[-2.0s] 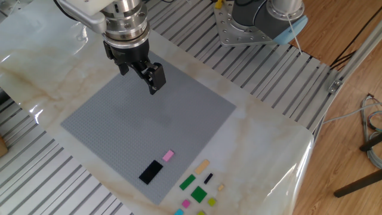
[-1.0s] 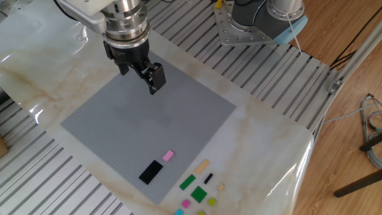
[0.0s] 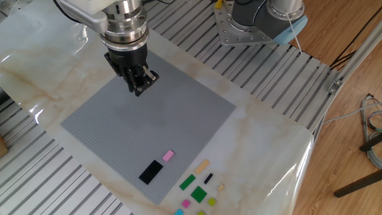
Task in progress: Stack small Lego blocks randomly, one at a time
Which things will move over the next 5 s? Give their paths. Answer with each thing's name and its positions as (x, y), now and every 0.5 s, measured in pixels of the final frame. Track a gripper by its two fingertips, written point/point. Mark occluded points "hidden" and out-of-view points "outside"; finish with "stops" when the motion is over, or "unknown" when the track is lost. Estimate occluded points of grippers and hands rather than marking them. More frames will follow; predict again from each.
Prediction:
gripper: (140, 92)/(134, 88) (143, 93)/(136, 89) (146, 91)/(136, 86) (152, 103)/(141, 96) (160, 111)/(149, 104) (166, 128)/(155, 121) (175, 134)/(162, 125) (185, 152)/(173, 143) (195, 163)/(182, 152) (205, 171)/(193, 161) (211, 186)/(199, 175)

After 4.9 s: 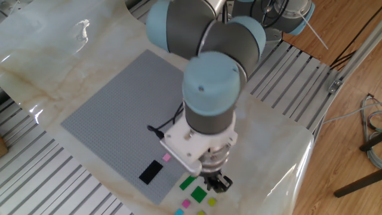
gripper: (210, 184)/(198, 173) (214, 191)/(201, 179) (213, 197)/(202, 186) (215, 196)/(204, 185) (220, 206)/(211, 195) (222, 207)/(212, 196) (220, 207)/(209, 196) (217, 208)/(207, 197) (217, 207)/(208, 197) (217, 207)/(208, 197) (212, 202)/(211, 201)

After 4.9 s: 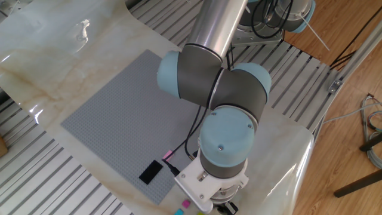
lime green Lego brick: hidden hidden hidden (204, 192) (191, 180) (175, 165) (166, 156) (161, 152) (157, 147) (156, 147) (155, 150)
gripper: (214, 204)/(211, 201) (212, 201)/(212, 200) (218, 199)/(218, 199) (210, 198)/(209, 197) (194, 177)/(194, 177) (179, 166)/(178, 165) (169, 157)/(169, 157) (164, 152)/(163, 152) (158, 147)/(158, 146) (158, 146)/(157, 145) (158, 149)/(157, 149)

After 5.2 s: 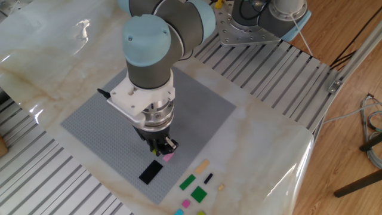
lime green Lego brick: (155, 151) (155, 150) (157, 152) (158, 153) (159, 152) (159, 152) (159, 153) (159, 152) (159, 150) (158, 146) (161, 144)
gripper: (157, 151)/(157, 151) (156, 151)/(156, 151) (158, 151)/(158, 151) (160, 153)/(159, 153) (160, 153)/(160, 152) (160, 152)/(160, 152) (160, 153)/(160, 153) (160, 153)/(160, 153) (161, 151)/(161, 151) (159, 146)/(159, 146) (163, 144)/(163, 143)

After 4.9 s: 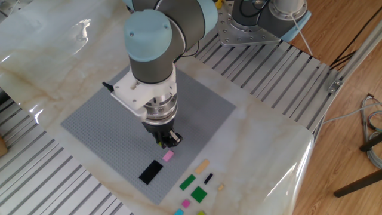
gripper: (163, 144)/(162, 143) (163, 145)/(163, 144) (162, 146)/(162, 146) (162, 148)/(162, 148) (162, 149)/(162, 149) (164, 149)/(163, 149) (164, 149)/(164, 149) (165, 149)/(164, 149) stops

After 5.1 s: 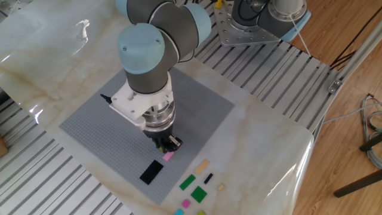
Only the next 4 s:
gripper: (167, 150)/(160, 145) (164, 148)/(162, 147) (163, 147)/(163, 147) (163, 148)/(163, 148) (163, 146)/(163, 146) (161, 144)/(161, 144) (151, 150)/(151, 150) (147, 150)/(147, 150) (143, 148)/(142, 148)

